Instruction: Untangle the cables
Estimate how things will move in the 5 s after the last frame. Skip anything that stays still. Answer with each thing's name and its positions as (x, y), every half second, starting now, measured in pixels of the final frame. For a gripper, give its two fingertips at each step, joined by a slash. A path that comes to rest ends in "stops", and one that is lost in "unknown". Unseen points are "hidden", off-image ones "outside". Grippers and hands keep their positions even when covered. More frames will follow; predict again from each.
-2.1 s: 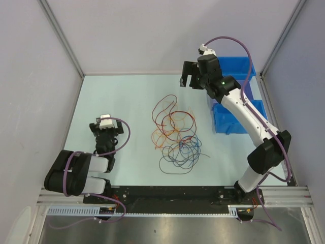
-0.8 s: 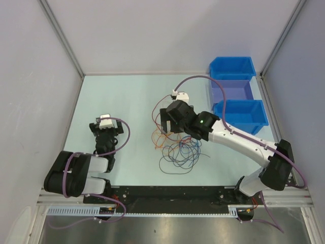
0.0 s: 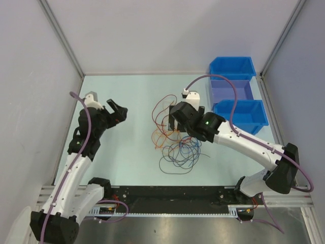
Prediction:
thin pinkish-red cable: (173, 136) (173, 136) (173, 136) (173, 136) (173, 133) (177, 105) (182, 95) (180, 123) stops
thin yellow cable: (176, 119) (176, 119) (176, 119) (176, 119) (176, 118) (175, 114) stops
thin yellow-orange cable: (166, 128) (166, 128) (166, 128) (166, 128) (166, 127) (166, 119) (162, 113) stops
robot's left gripper: (111, 115)/(126, 109) (144, 126)/(157, 125) (164, 131)/(176, 130) (178, 133)/(186, 133) (181, 133)/(181, 133) (187, 71)/(187, 71) (168, 65)/(168, 65) (182, 119)/(182, 119) (181, 119)/(181, 119) (179, 121)/(179, 121) (179, 122)/(179, 122)
robot's right gripper: (172, 123)/(191, 123) (187, 121)/(206, 123) (206, 114)/(224, 120) (208, 114)/(226, 120) (208, 116)/(226, 122) (209, 109)/(227, 115) (211, 103)/(229, 107) (201, 115)/(217, 116) (191, 124)/(203, 129) (188, 128)/(197, 135) (186, 131)/(191, 135)

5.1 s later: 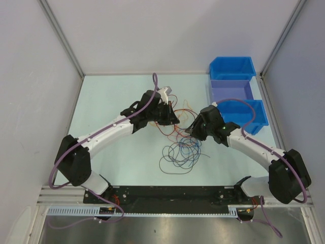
thin pinkish-red cable: (181, 125) (182, 121) (184, 118) (188, 104) (194, 81) (207, 75) (225, 71) (237, 64) (234, 74) (230, 84) (226, 90)
robot's left gripper: (179, 122)/(179, 122) (178, 121)/(180, 121) (155, 120)/(171, 122) (137, 127)/(154, 131) (133, 136)/(150, 140) (132, 137)/(148, 141) (131, 136)/(148, 139) (128, 136)/(146, 138) (124, 139)/(142, 140) stops
robot's right gripper: (186, 131)/(190, 134) (186, 133)/(186, 133) (195, 106)/(195, 106) (201, 84)/(201, 84) (210, 55)/(210, 55) (225, 48)/(225, 48) (243, 44)/(243, 44) (257, 43)/(257, 43) (253, 54)/(253, 54) (243, 73)/(243, 73) (240, 80)/(240, 80)

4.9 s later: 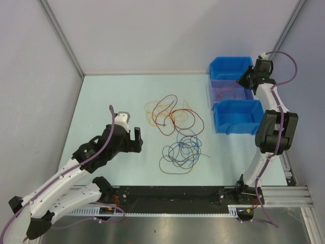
thin yellow cable: (176, 112) (176, 112) (176, 112) (176, 112) (176, 112) (176, 112) (176, 112) (176, 111) (174, 109) (168, 107) (165, 128)
robot's left gripper: (124, 139)/(142, 141) (123, 139)/(141, 141) (123, 138)/(141, 139) (136, 135)/(153, 137) (151, 127)/(167, 129) (163, 113)/(177, 113) (182, 105)/(193, 104) (192, 103)/(192, 103) (206, 59)/(206, 59) (171, 82)/(171, 82) (162, 125)/(162, 125)
robot's right gripper: (238, 82)/(238, 82) (245, 67)/(254, 75) (246, 65)/(256, 73) (217, 87)/(228, 93) (210, 115)/(221, 119) (212, 121)/(224, 125) (214, 123)/(226, 127) (215, 125)/(227, 129) (221, 121)/(233, 127) (223, 121)/(235, 126) (209, 126)/(220, 129)

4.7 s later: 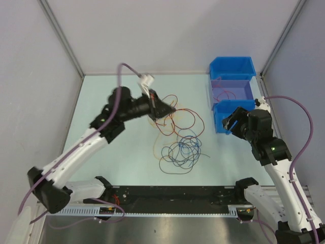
thin yellow cable: (166, 127) (165, 129) (163, 133) (162, 138) (162, 139) (162, 139) (161, 139) stops
robot's left gripper: (175, 108)/(175, 108) (158, 125)/(158, 125) (147, 141)/(147, 141) (146, 152)/(146, 152) (147, 153)/(147, 153) (148, 153)/(148, 153) (148, 153)/(148, 153) (144, 152)/(151, 151) (140, 139)/(150, 138) (133, 135)/(145, 137) (131, 135)/(143, 137)
robot's right gripper: (223, 121)/(235, 127) (205, 128)/(216, 131) (178, 143)/(189, 143) (165, 138)/(178, 137) (164, 134)/(176, 134) (164, 139)/(174, 138) (169, 139)/(169, 139) (168, 138)/(168, 138) (161, 122)/(161, 122) (170, 129)/(170, 129) (178, 133)/(178, 133)

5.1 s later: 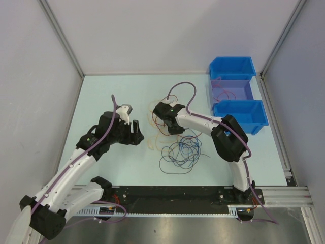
thin yellow cable: (161, 137) (161, 137) (161, 138) (161, 138) (161, 138) (156, 140) (149, 142) (153, 139) stops
robot's right gripper: (178, 133)/(179, 133) (175, 135)/(179, 134) (176, 135)/(179, 134) (178, 135)/(178, 135) (176, 134)/(178, 133) (164, 136)/(167, 136) (148, 141)/(152, 140) (164, 133)/(172, 132) (167, 137)/(175, 136) (169, 139)/(173, 139) (170, 131)/(170, 131)

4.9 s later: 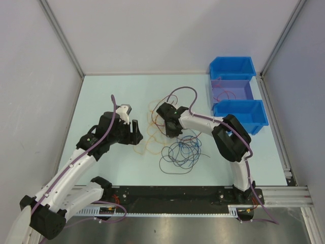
thin yellow cable: (153, 139) (149, 137) (145, 135) (147, 136) (149, 137) (149, 137) (149, 137) (149, 139) (148, 136) (162, 111) (183, 86)
robot's left gripper: (130, 135)/(142, 137) (130, 135)/(142, 137) (129, 134)/(141, 136) (125, 133)/(138, 134) (124, 132)/(137, 134) (124, 132)/(137, 133) (124, 132)/(137, 133) (124, 132)/(137, 133) (124, 132)/(137, 133) stops
robot's right gripper: (172, 136)/(172, 136) (154, 117)/(154, 117) (148, 128)/(148, 128) (142, 142)/(150, 138) (153, 137)/(167, 135) (148, 142)/(163, 140) (145, 145)/(159, 139) (153, 144)/(155, 143) (155, 142)/(155, 142) (157, 109)/(157, 109) (188, 86)/(188, 86)

